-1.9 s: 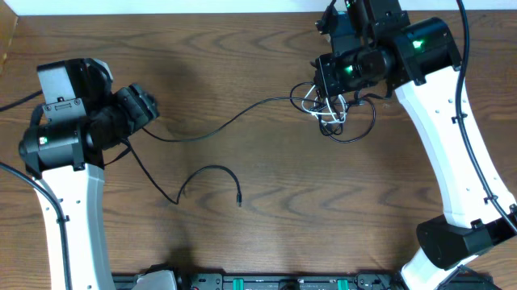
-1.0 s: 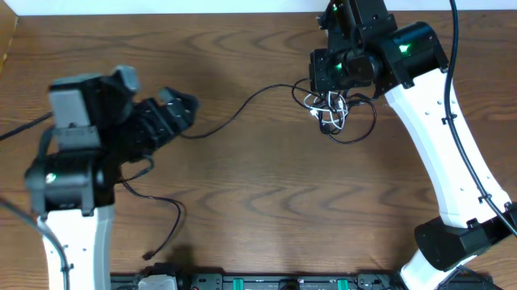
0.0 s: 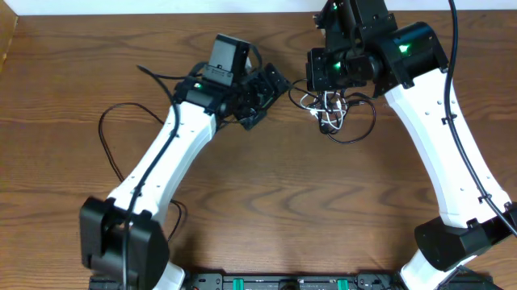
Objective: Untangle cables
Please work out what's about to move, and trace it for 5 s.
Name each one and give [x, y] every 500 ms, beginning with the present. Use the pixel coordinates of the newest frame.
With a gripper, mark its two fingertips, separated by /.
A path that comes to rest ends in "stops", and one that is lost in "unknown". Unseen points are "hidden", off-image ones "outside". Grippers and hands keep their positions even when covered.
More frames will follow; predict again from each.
long black cable: [206, 135] [208, 135] [208, 134] [194, 138] [188, 142] [193, 143] [198, 145] [204, 137] [202, 135] [204, 139] [251, 122]
short coiled black cable: [333, 114] [333, 114] [323, 113] [267, 125] [235, 136] [239, 142] [244, 149] [248, 145] [250, 145] [250, 145] [254, 143]
white cable: [327, 110] [326, 109] [313, 113] [264, 125] [240, 134] [255, 137] [269, 140] [271, 136] [271, 139] [276, 139] [291, 117]
robot's left gripper: [267, 112]/[291, 84] [291, 119]/[300, 110] [277, 118]/[278, 117] [249, 84]/[250, 83] [265, 71]/[266, 70] [277, 56]/[277, 55] [280, 60]/[281, 59] [263, 80]/[264, 79] [263, 80]/[264, 79] [263, 85]/[264, 84] [216, 119]/[245, 97]
robot's right gripper: [309, 76]/[309, 76] [306, 73]/[306, 73] [355, 83]/[355, 83] [385, 75]/[416, 84] [312, 86]/[354, 86] [272, 103]/[311, 95] [306, 116]/[332, 113] [327, 108]/[358, 110] [300, 119]/[328, 116] [311, 113]/[311, 113] [362, 53]/[362, 53]

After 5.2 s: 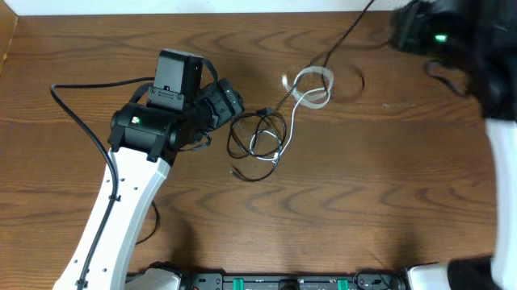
long black cable: [271, 115] [281, 137] [284, 157] [283, 159] [281, 156] [279, 153] [265, 99] [252, 46] [303, 90] [285, 97] [284, 111]
white cable: [296, 109] [311, 137] [310, 144] [309, 144] [309, 145] [309, 145] [303, 115] [298, 85] [333, 95] [324, 97] [329, 109]
robot's left gripper: [209, 120]/[238, 98] [218, 123]/[248, 102] [224, 130]/[254, 110] [203, 137]/[235, 118] [181, 143]/[212, 121] [181, 145]/[212, 123] [180, 147]/[212, 125] [180, 147]/[212, 125] [184, 147]/[216, 126] [184, 147]/[216, 127] [191, 144]/[224, 126]
robot's right gripper: [396, 14]/[396, 14] [421, 14]/[423, 14] [360, 59]/[405, 70] [307, 127]/[349, 127] [294, 170]/[332, 167] [290, 176]/[316, 175] [292, 143]/[292, 143] outside outside [368, 8]/[368, 8] [345, 18]/[345, 18]

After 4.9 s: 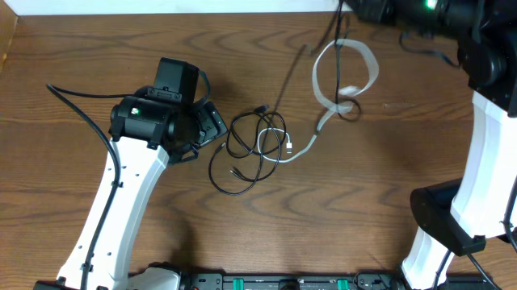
long black cable: [279, 105] [305, 135] [302, 131] [287, 125] [287, 128] [282, 132] [266, 133] [261, 133] stops
white cable: [327, 105] [338, 127] [326, 126] [314, 129] [315, 131] [311, 131] [306, 135] [305, 134] [305, 132] [305, 130] [307, 128]
robot's left gripper: [185, 147]/[217, 127] [253, 114]/[282, 119] [290, 88]/[321, 107] [301, 80]/[305, 82] [295, 86]/[296, 87] [279, 84]/[281, 84] [270, 89]/[272, 89] [269, 93]/[270, 93] stops
robot's right gripper: outside [349, 30]/[349, 30] [317, 31]/[317, 31] [305, 37]/[305, 37] [336, 40]/[370, 57] [353, 64]/[401, 71] [329, 98]/[368, 99] [327, 114]/[357, 115] [325, 106]/[356, 106] [314, 96]/[345, 94] [339, 102]/[342, 102]

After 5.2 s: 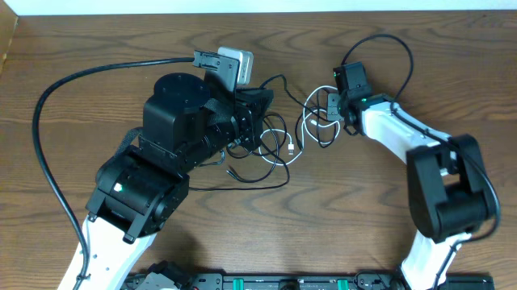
long black cable: [260, 133] [258, 130] [242, 139] [221, 145] [221, 145] [223, 147] [225, 151] [226, 157] [227, 157] [237, 158] [247, 161]
white cable: [309, 127] [358, 99] [390, 113] [374, 134] [371, 124] [356, 130] [339, 141] [334, 147] stops
robot's left gripper: [269, 93]/[270, 93] [254, 96]/[255, 96] [181, 112]/[182, 111] [125, 120]/[126, 118] [120, 122]/[122, 120] [116, 127]/[117, 126] [152, 122]/[153, 121] [163, 120]/[164, 119] [164, 120]/[165, 119] [174, 121]/[175, 120] [206, 126]/[207, 125]
robot's right gripper: [343, 102]/[343, 102] [430, 34]/[430, 34] [498, 107]/[498, 107] [493, 117]/[493, 117] [473, 115]/[473, 115] [469, 117]/[479, 131] [380, 104]/[411, 124] [327, 137]/[361, 141] [331, 159]/[366, 174] [327, 160]/[360, 177] [326, 158]/[358, 175]

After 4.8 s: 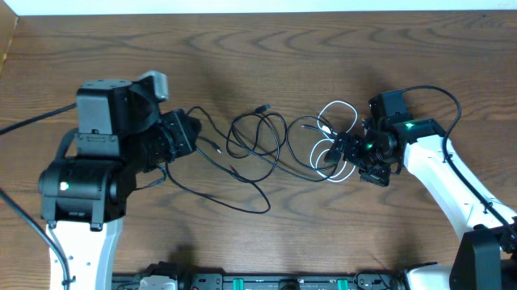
long black cable: [246, 160] [250, 163] [254, 167] stops
robot's left gripper: [198, 125]/[199, 125] [218, 131]/[220, 131] [229, 136]/[231, 136] stops

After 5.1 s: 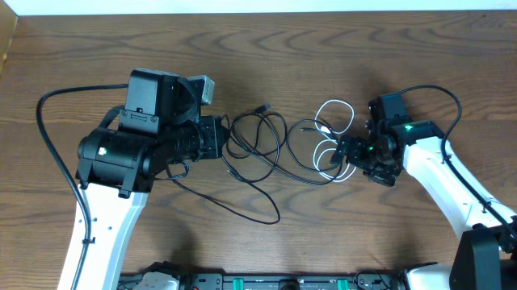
long black cable: [254, 167] [255, 166] [255, 166] [255, 166] [255, 165] [256, 164] [257, 161] [258, 159] stops
robot's left gripper: [226, 135]/[227, 135] [225, 135]/[227, 135] [224, 135]/[229, 135] [220, 136]/[233, 134] [214, 136]/[239, 133] [225, 135]/[227, 135] [242, 121]/[243, 122] [238, 137]/[239, 137] stops
robot's right gripper: [332, 159]/[366, 175] [332, 159]/[366, 175] [332, 159]/[366, 175] [332, 159]/[366, 175] [332, 159]/[366, 175] [332, 159]/[367, 175] [330, 144]/[362, 159] [315, 131]/[344, 146] [326, 151]/[359, 162] [339, 170]/[357, 176] [345, 164]/[357, 168]

